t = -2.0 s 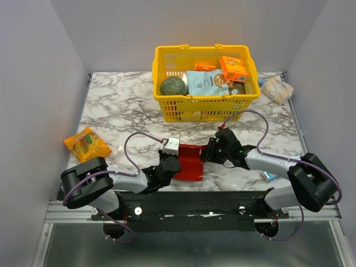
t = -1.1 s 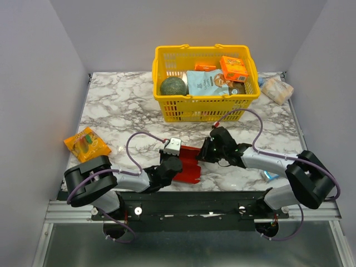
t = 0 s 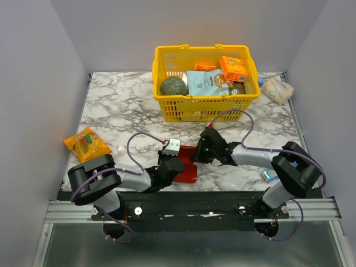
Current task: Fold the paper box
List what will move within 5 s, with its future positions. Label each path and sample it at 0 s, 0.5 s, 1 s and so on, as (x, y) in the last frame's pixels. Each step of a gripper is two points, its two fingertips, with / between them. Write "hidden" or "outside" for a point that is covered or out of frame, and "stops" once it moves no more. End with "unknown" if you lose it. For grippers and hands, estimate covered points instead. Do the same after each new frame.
red paper box: (183, 163) (184, 161) (185, 160) (185, 160) (184, 160) (185, 159) (187, 158) (188, 157) (189, 157) (190, 158) (188, 160)
robot's left gripper: (169, 149)/(169, 149) (170, 146)/(170, 146) (170, 146)/(171, 146) (171, 146)/(171, 146) (171, 147)/(171, 147) (172, 147)/(173, 147) (174, 146)/(174, 146) (176, 147)/(176, 147) stops
robot's right gripper: (190, 159)/(192, 160) (194, 159)/(203, 161) (215, 140)/(222, 143) (205, 150)/(210, 151) (196, 157)/(201, 159) (194, 155)/(199, 155) (196, 150)/(202, 149) (197, 145)/(201, 144) (201, 145)/(201, 145) (200, 145)/(209, 144) (207, 150)/(218, 148)

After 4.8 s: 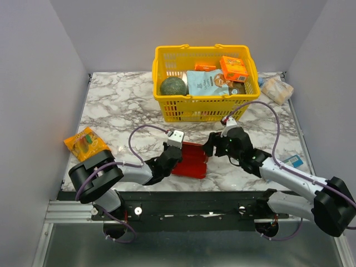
red paper box: (189, 160) (188, 160) (188, 160) (188, 159) (189, 157) (190, 155) (192, 155) (192, 155) (191, 153) stops
robot's right gripper: (202, 146)/(214, 144) (217, 150)/(225, 151) (207, 155)/(213, 154) (203, 154)/(209, 152) (202, 152)/(206, 151) (204, 147)/(204, 147) stops

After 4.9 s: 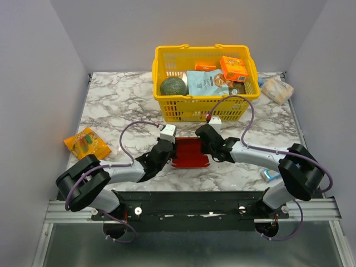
red paper box: (190, 152) (186, 153) (186, 153) (182, 158) (179, 158) (177, 157) (177, 157) (179, 154) (179, 152) stops
robot's left gripper: (176, 142)/(176, 142) (176, 141)/(176, 141) (175, 141)/(175, 141) (171, 145)/(171, 145) (164, 145)/(164, 145) stops
robot's right gripper: (205, 146)/(205, 146) (205, 149)/(217, 147) (204, 153)/(214, 151) (202, 156)/(209, 155) (193, 152)/(198, 151) (189, 150)/(193, 149) (187, 148)/(190, 146) (190, 143)/(190, 143) (189, 139)/(189, 139) (190, 139)/(190, 139) (192, 139)/(192, 139)

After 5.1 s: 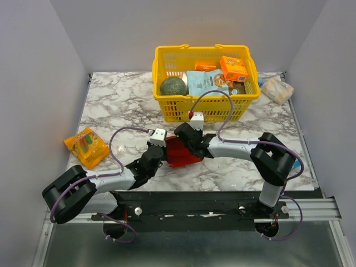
red paper box: (182, 151) (182, 151) (182, 153) (184, 157) (182, 160) (181, 161) (181, 161) (181, 161) (185, 158) (191, 153) (189, 151)
robot's left gripper: (165, 143)/(165, 143) (167, 141)/(167, 141) (171, 141)/(171, 141) (176, 148)/(178, 148) (177, 144)/(185, 149) (174, 140)/(188, 149) (150, 135)/(167, 138) (142, 139)/(158, 140) (141, 140)/(157, 141) (139, 140)/(155, 141) (149, 157)/(164, 154)
robot's right gripper: (193, 139)/(193, 139) (194, 139)/(194, 139) (193, 150)/(205, 147) (193, 158)/(205, 153) (197, 150)/(210, 146) (197, 150)/(208, 145) (187, 151)/(198, 145) (185, 154)/(195, 148) (192, 154)/(197, 152) (195, 157)/(202, 157) (190, 153)/(198, 154)

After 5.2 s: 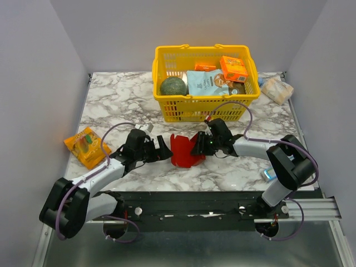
red paper box: (187, 150) (189, 150) (184, 146) (178, 154) (180, 157) (181, 157) (181, 157) (180, 158) (179, 157) (179, 154) (180, 150)
robot's left gripper: (159, 156)/(172, 153) (177, 151)/(178, 151) (173, 136)/(173, 136) (172, 148)/(172, 148) (170, 135)/(179, 151) (160, 136)/(176, 146) (155, 157)/(168, 160) (159, 157)/(167, 159) (162, 157)/(163, 158) (162, 154)/(162, 154) (165, 144)/(165, 144)
robot's right gripper: (191, 153)/(197, 154) (188, 152)/(198, 153) (198, 149)/(212, 150) (202, 146)/(216, 145) (202, 151)/(214, 147) (193, 144)/(201, 138) (189, 145)/(194, 139) (188, 144)/(190, 141) (188, 143)/(189, 141) (188, 142)/(188, 142) (191, 140)/(191, 140)

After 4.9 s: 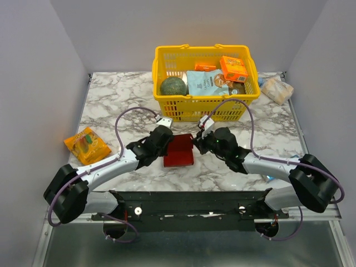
red paper box: (179, 150) (185, 149) (186, 150) (187, 148) (188, 145) (193, 144) (195, 146) (194, 149) (188, 145) stops
robot's left gripper: (164, 146)/(164, 146) (172, 144)/(172, 144) (174, 145)/(174, 145) (173, 148)/(173, 148) (175, 142)/(175, 142) (179, 139)/(179, 139) (185, 143)/(185, 143) (187, 144)/(187, 144) (173, 141)/(173, 141) stops
robot's right gripper: (190, 141)/(190, 141) (196, 139)/(196, 139) (198, 143)/(198, 143) (198, 144)/(198, 144) (200, 136)/(200, 136) (204, 139)/(204, 139) (206, 149)/(206, 149) (204, 152)/(204, 152) (193, 144)/(204, 141) (197, 142)/(205, 138) (199, 138)/(205, 135)

